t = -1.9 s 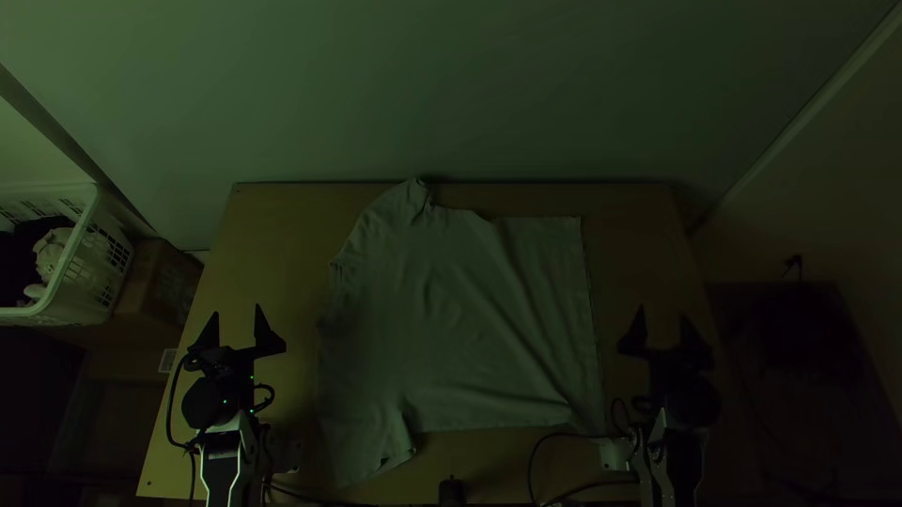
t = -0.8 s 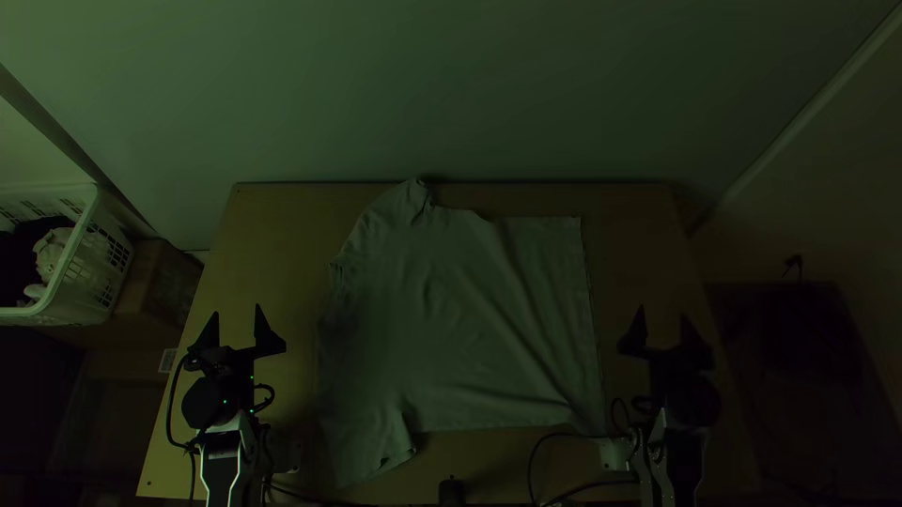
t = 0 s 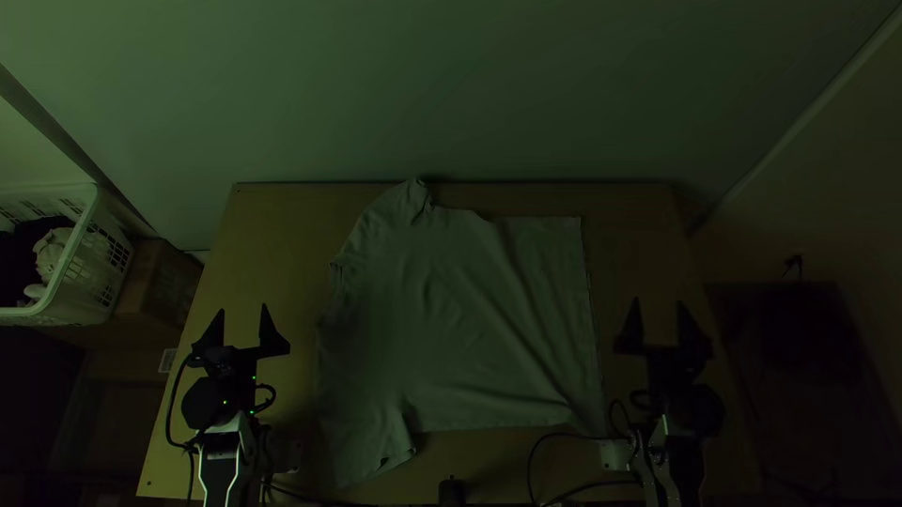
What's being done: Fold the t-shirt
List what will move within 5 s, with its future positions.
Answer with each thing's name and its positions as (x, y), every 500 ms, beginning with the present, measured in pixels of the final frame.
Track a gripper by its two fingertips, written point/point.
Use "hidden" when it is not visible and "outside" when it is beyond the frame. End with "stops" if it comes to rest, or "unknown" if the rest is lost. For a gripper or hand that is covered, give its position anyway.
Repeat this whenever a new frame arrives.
robot's left gripper: (223, 309)/(270, 303) (203, 271)/(255, 267) (198, 201)/(254, 201) (230, 153)/(284, 156) (285, 149)/(329, 153) (318, 161)/(356, 165) (336, 180)/(370, 183) (348, 193)/(379, 197) (356, 200)/(387, 205) (362, 201)/(393, 207) (352, 201)/(383, 207)
robot's right gripper: (633, 296)/(679, 299) (646, 276)/(697, 278) (655, 218)/(709, 220) (637, 171)/(688, 170) (607, 161)/(653, 162) (588, 174)/(629, 174) (579, 183)/(618, 183) (568, 189)/(606, 189) (566, 191)/(605, 192) (565, 196)/(602, 197) (557, 214)/(592, 217)

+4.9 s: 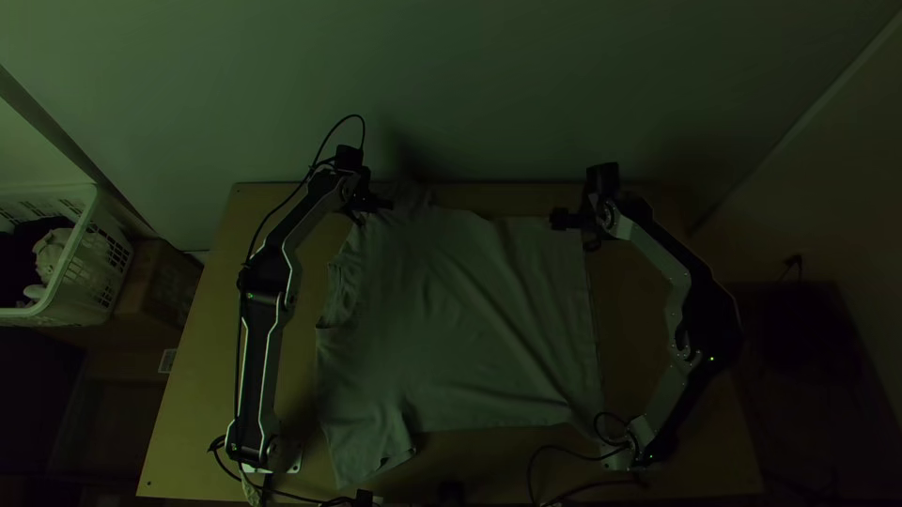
robot's left gripper: (354, 201)/(385, 207) (351, 202)/(382, 208) (344, 202)/(375, 207) (343, 202)/(374, 207) (330, 191)/(361, 195) (342, 189)/(342, 189) (336, 201)/(336, 201) (330, 222)/(330, 222) (322, 241)/(322, 241) (323, 268)/(323, 268) (310, 286)/(345, 290)
robot's right gripper: (558, 219)/(593, 221) (558, 206)/(592, 211) (557, 214)/(590, 220) (558, 213)/(590, 218) (559, 184)/(592, 190) (557, 191)/(590, 195) (558, 205)/(592, 208) (563, 214)/(598, 216) (567, 232)/(604, 234) (569, 250)/(605, 251) (567, 272)/(604, 269)

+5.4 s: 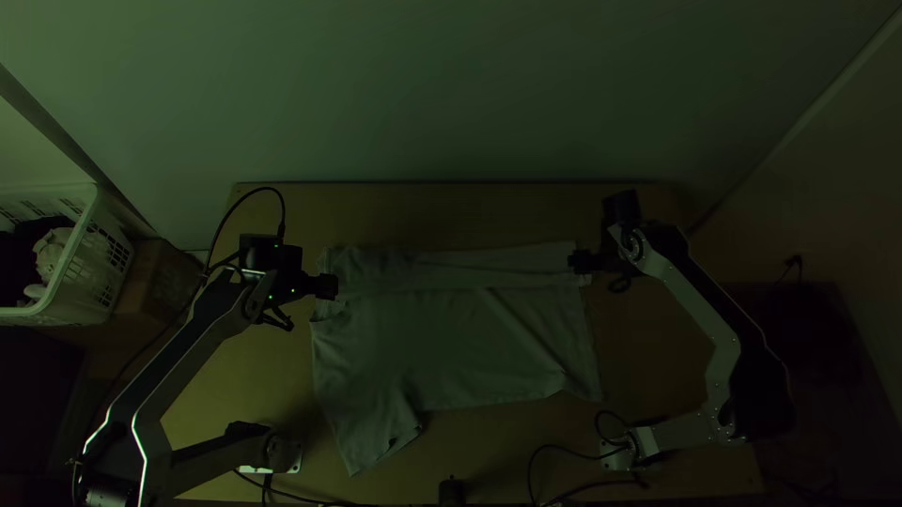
robot's left gripper: (303, 275)/(340, 280) (288, 302)/(327, 313) (300, 354)/(339, 357) (301, 395)/(341, 392) (303, 427)/(344, 419) (308, 433)/(350, 430) (319, 422)/(360, 424) (326, 403)/(366, 407) (319, 382)/(359, 383) (309, 372)/(349, 371) (306, 364)/(346, 362)
robot's right gripper: (578, 263)/(618, 261) (609, 277)/(653, 278) (597, 331)/(643, 327) (593, 355)/(638, 348) (590, 356)/(635, 349) (588, 356)/(633, 350) (591, 355)/(635, 352) (585, 366)/(627, 363) (584, 386)/(625, 382) (580, 398)/(620, 393) (580, 397)/(619, 391)

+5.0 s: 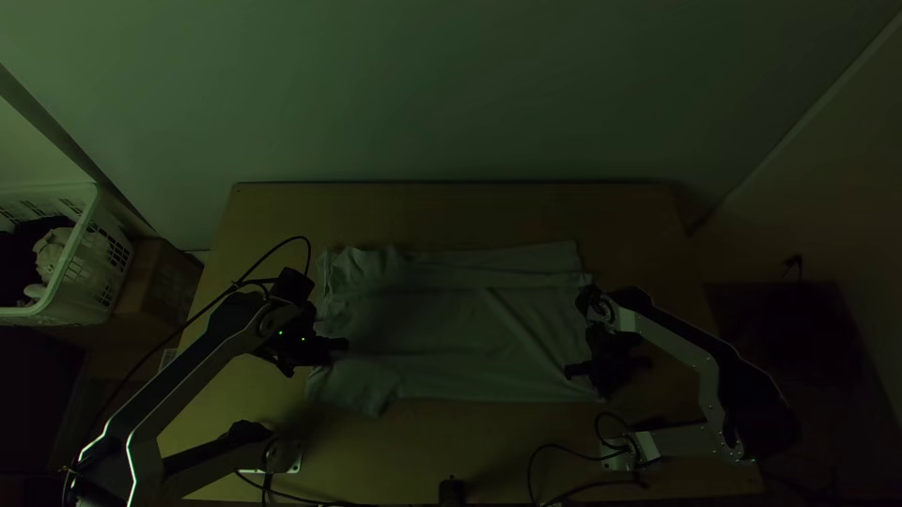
light grey t-shirt: (450, 327) (449, 307) (447, 293) (445, 287) (443, 284) (443, 283) (443, 283) (443, 283) (443, 283) (447, 282) (418, 283)
robot's left gripper: (306, 364)/(346, 362) (298, 331)/(337, 327) (294, 310)/(332, 304) (301, 276)/(337, 269) (313, 261)/(347, 254) (315, 245)/(345, 233) (303, 270)/(323, 253) (301, 292)/(319, 278) (320, 296)/(338, 284) (354, 290)/(378, 283) (329, 291)/(358, 284)
robot's right gripper: (580, 397)/(619, 391) (573, 349)/(613, 345) (573, 295)/(612, 296) (565, 268)/(603, 268) (561, 251)/(598, 252) (582, 227)/(619, 235) (590, 215)/(628, 223) (583, 222)/(622, 229) (583, 228)/(621, 235) (582, 234)/(620, 240) (579, 240)/(617, 246)

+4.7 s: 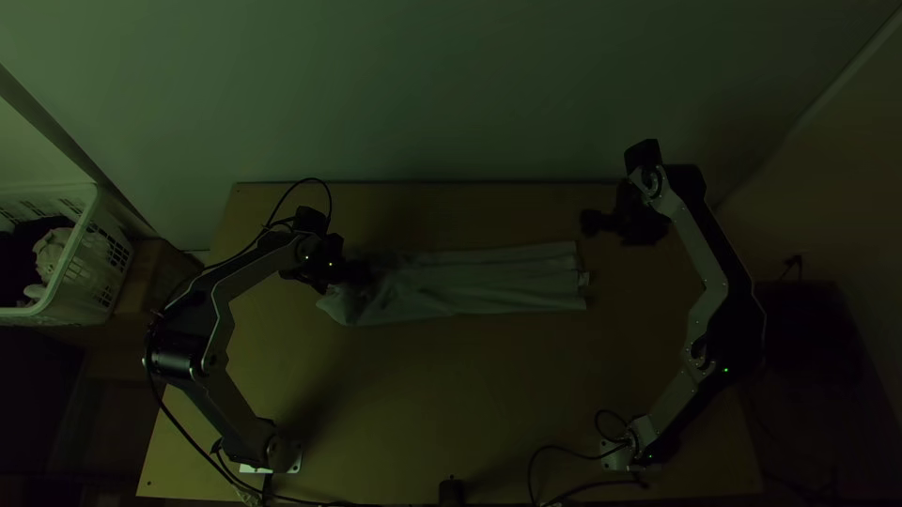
light grey t-shirt: (448, 282) (397, 284) (343, 280) (357, 278) (378, 278) (385, 278) (392, 279) stops
robot's left gripper: (351, 288)/(380, 284) (291, 291)/(321, 281) (214, 274)/(248, 261) (286, 252)/(324, 250) (348, 253)/(386, 256) (412, 255)/(448, 262) (424, 250)/(461, 255) (344, 188)/(383, 189) (222, 195)/(269, 191) (204, 257)/(253, 252) (204, 284)/(253, 279)
robot's right gripper: (582, 235)/(621, 242) (578, 241)/(615, 247) (578, 239)/(616, 245) (584, 245)/(623, 251) (594, 255)/(632, 263) (588, 265)/(626, 272) (585, 265)/(623, 272) (611, 219)/(654, 223) (651, 195)/(707, 190) (655, 236)/(716, 228) (650, 269)/(708, 268)

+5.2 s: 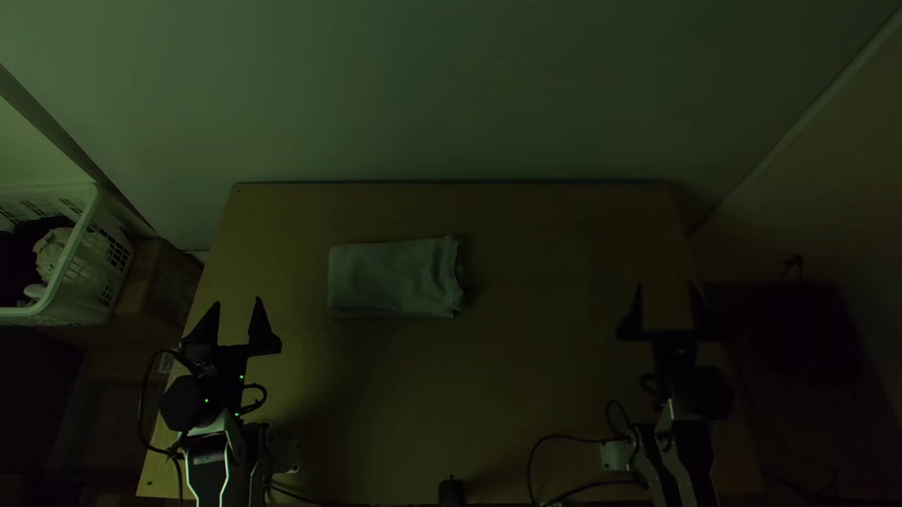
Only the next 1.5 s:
robot's right gripper: (638, 280)/(691, 280) (618, 305)/(662, 308) (627, 303)/(671, 307) unknown

